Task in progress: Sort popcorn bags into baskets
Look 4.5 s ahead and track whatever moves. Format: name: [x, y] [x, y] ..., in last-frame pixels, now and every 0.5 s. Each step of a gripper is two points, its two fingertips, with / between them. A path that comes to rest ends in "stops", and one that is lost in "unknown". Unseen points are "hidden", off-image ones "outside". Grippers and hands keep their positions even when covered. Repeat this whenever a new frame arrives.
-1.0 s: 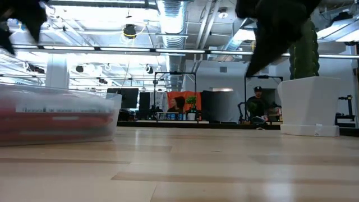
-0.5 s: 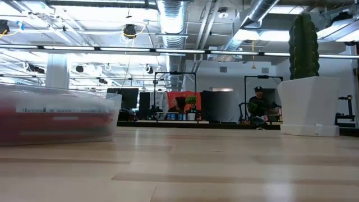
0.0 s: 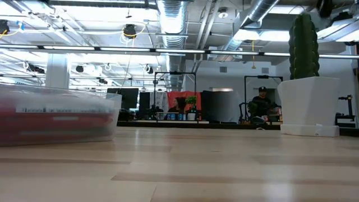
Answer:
robot's left gripper: outside outside [48, 4]/outside [49, 4]/outside [50, 35]/[15, 5] stops
robot's right gripper: outside [296, 16]/[295, 17] [302, 19]/[299, 23] [297, 40]/[295, 43] stops

